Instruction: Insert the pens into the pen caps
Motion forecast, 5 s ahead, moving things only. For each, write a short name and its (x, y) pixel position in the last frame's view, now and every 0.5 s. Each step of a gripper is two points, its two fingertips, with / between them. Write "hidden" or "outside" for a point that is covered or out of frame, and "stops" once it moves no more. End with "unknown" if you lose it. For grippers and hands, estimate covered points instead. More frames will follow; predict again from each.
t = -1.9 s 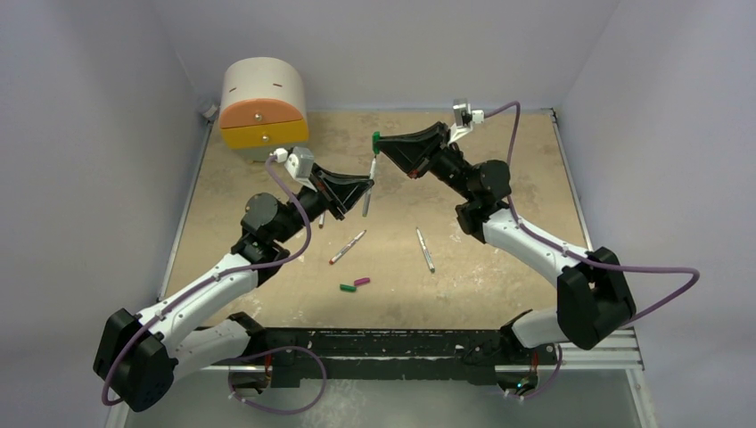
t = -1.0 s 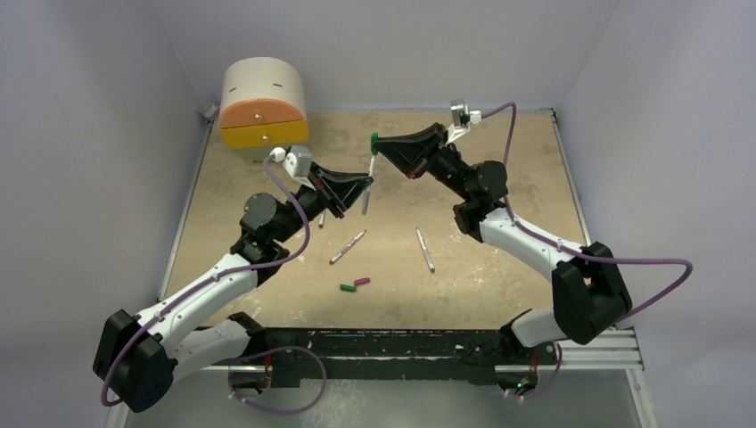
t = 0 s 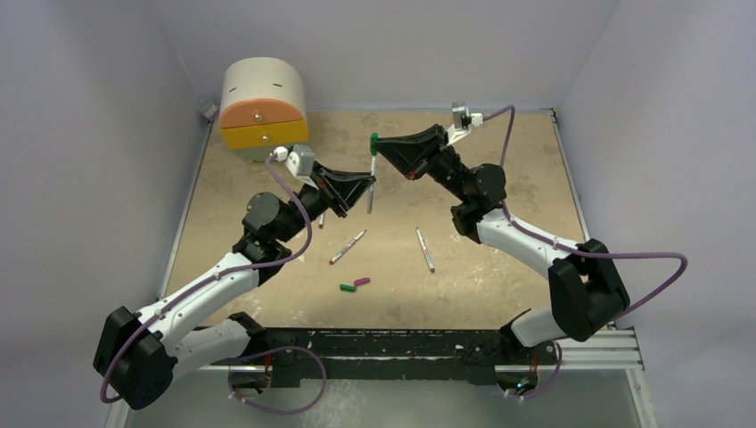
robot's right gripper: (373, 142)/(373, 142) (373, 143)/(373, 143) (369, 142)/(369, 142) (369, 141)/(369, 140) (367, 145)/(369, 140) (367, 148)/(370, 142) (366, 150)/(368, 145) (366, 153)/(368, 148) (367, 154)/(367, 154) stops

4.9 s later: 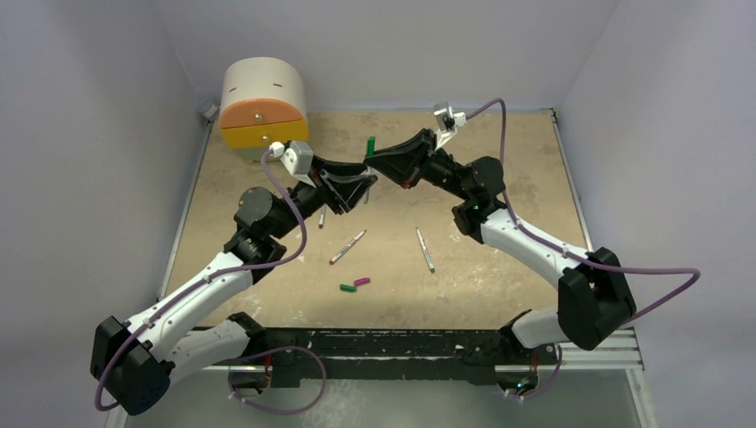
robot's left gripper: (366, 165)/(376, 175) (369, 168)/(377, 176) (380, 172)/(381, 173) (379, 173)/(380, 174) (379, 175)/(380, 176) (379, 176)/(380, 178) (378, 174)/(380, 176) (381, 176)/(382, 177) (382, 177)/(383, 179) (381, 179)/(382, 181) (368, 171)/(370, 172)
robot's right gripper: (365, 156)/(365, 156) (366, 157)/(366, 157) (369, 156)/(369, 156) (372, 163)/(375, 154) (369, 153)/(375, 138) (366, 147)/(368, 142) (365, 146)/(366, 145) (369, 153)/(369, 153) (372, 155)/(372, 155) (376, 157)/(379, 152) (385, 158)/(394, 148)

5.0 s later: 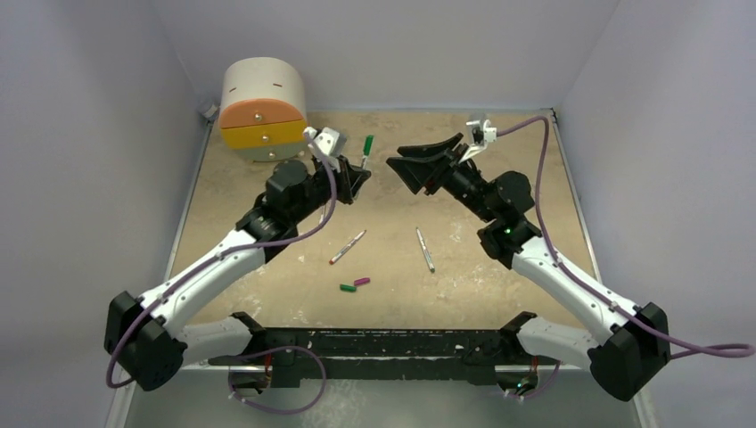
white pen with light green end: (361, 170) hidden hidden hidden hidden (338, 215) stops
white pen with dark green end: (425, 249) (425, 249) (425, 249) (425, 249) (425, 249) (425, 249) (418, 255) (413, 256) (403, 199) (389, 179) (390, 175)
robot's left gripper: (367, 170)/(369, 171) (340, 205)/(342, 205) (334, 216)/(336, 216) (331, 211)/(339, 212) (343, 186)/(351, 187) (343, 179)/(351, 179) (342, 183)/(351, 184) (340, 185)/(348, 186) (370, 182)/(377, 185) (388, 180)/(390, 188) (388, 179)/(390, 187)
robot's right gripper: (390, 156)/(398, 147) (407, 165)/(418, 162) (403, 176)/(414, 173) (409, 190)/(427, 189) (418, 220)/(433, 220) (414, 237)/(430, 237) (406, 242)/(414, 241) (410, 240)/(410, 240) (401, 180)/(401, 180) (385, 159)/(385, 159) (387, 157)/(387, 157)

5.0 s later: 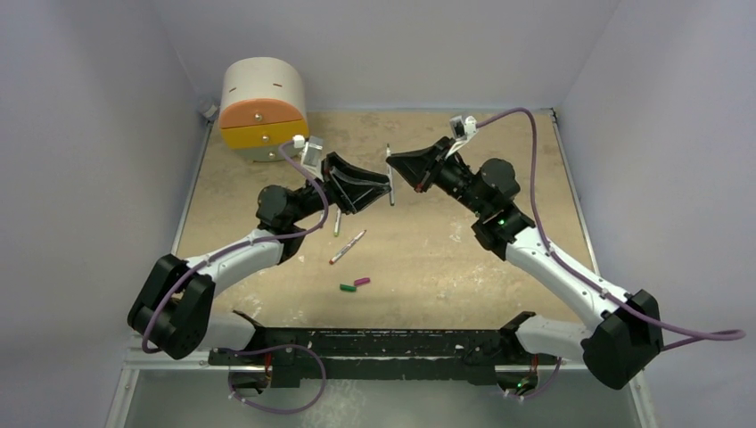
white pen with dark green end: (390, 175) (393, 174) (390, 176) (387, 176) (367, 167) (315, 154) (310, 160) stops
robot's left gripper: (387, 177)/(389, 185) (385, 170)/(388, 178) (400, 180)/(400, 183) (395, 182)/(396, 183) (378, 166)/(379, 167) (317, 155)/(319, 154) (312, 160)/(314, 159) stops
robot's right gripper: (388, 156)/(388, 156) (393, 155)/(393, 155) (389, 156)/(389, 156) (391, 160)/(391, 160) (402, 163)/(410, 157) (371, 257)/(371, 257) (368, 280)/(368, 280) (362, 279)/(362, 279) (359, 272)/(359, 272) (354, 263)/(356, 261) (339, 282)/(343, 276)

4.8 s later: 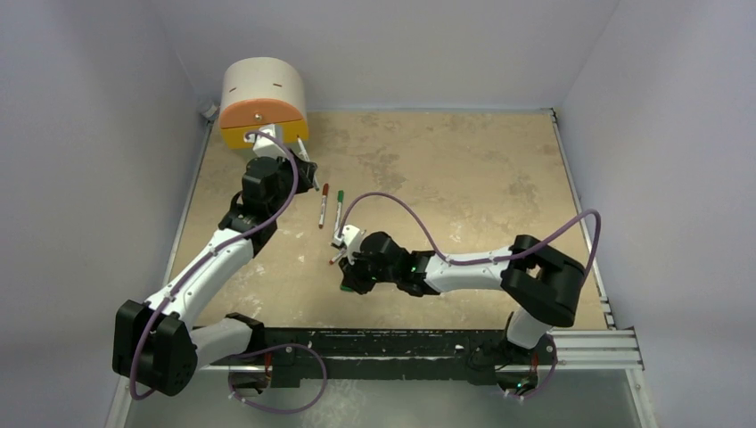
white pen with dark green end: (308, 164) (305, 164) (305, 164) (305, 164) (305, 164) (305, 165) (306, 166) (326, 172) (352, 179) (369, 189) (375, 191)
dark green pen cap: (347, 287) hidden hidden hidden hidden hidden hidden hidden (373, 158) (375, 147) (376, 142)
robot's left gripper: (312, 165)/(314, 165) (309, 165)/(311, 165) (309, 165)/(311, 165) (308, 165)/(310, 165) (309, 165)/(311, 165) (309, 167)/(311, 167) (309, 167)/(311, 167) (318, 166)/(320, 165) (350, 171)/(351, 172) (379, 196)/(380, 197) (383, 193)/(384, 194)
robot's right gripper: (343, 281)/(346, 276) (340, 285)/(344, 278) (339, 290)/(345, 280) (340, 287)/(344, 280) (343, 287)/(347, 279) (344, 287)/(347, 283) (347, 285)/(347, 285) (365, 196)/(365, 196) (375, 159)/(375, 159) (376, 141)/(376, 141) (376, 137)/(376, 137)

